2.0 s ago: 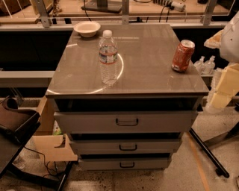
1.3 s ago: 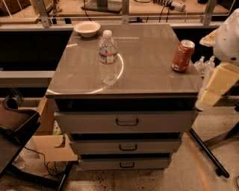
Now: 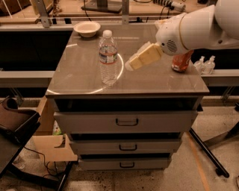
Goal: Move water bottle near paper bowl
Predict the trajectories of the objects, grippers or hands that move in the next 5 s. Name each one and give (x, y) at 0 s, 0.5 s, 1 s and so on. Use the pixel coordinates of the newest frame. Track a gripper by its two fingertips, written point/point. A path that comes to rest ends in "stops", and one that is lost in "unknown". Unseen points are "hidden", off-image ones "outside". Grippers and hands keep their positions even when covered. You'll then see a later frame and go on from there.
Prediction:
white gripper with yellow fingers: (128, 67)/(156, 23) (122, 70)/(152, 31) (117, 74)/(147, 38) (111, 76)/(142, 44) (105, 78)/(135, 48) (100, 76)/(129, 49) (99, 71)/(122, 47) (100, 62)/(111, 51) (100, 61)/(109, 52) (100, 60)/(108, 51) (100, 57)/(109, 49)

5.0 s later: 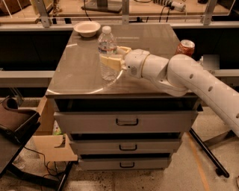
clear plastic water bottle: (108, 54) (106, 41) (100, 35) (104, 35) (110, 36) (112, 33) (117, 22) (117, 15) (115, 10) (112, 11) (110, 13)
white gripper with yellow fingers: (100, 57)/(109, 49) (98, 42)/(106, 35) (93, 35)/(101, 29) (97, 34)/(104, 29) (103, 35)/(110, 30) (105, 32)/(112, 27) (110, 23)/(117, 18) (110, 14)/(118, 10) (107, 10)/(115, 6) (105, 11)/(113, 7) (102, 13)/(111, 10)

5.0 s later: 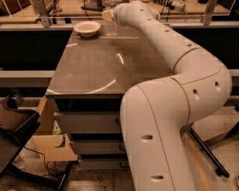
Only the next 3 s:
clear plastic water bottle: (110, 13) (109, 15) (109, 16) (110, 20) stops
white gripper with yellow fingers: (102, 13)/(111, 10) (102, 15)/(111, 12) (102, 17)/(111, 14) (103, 20)/(112, 17) stops

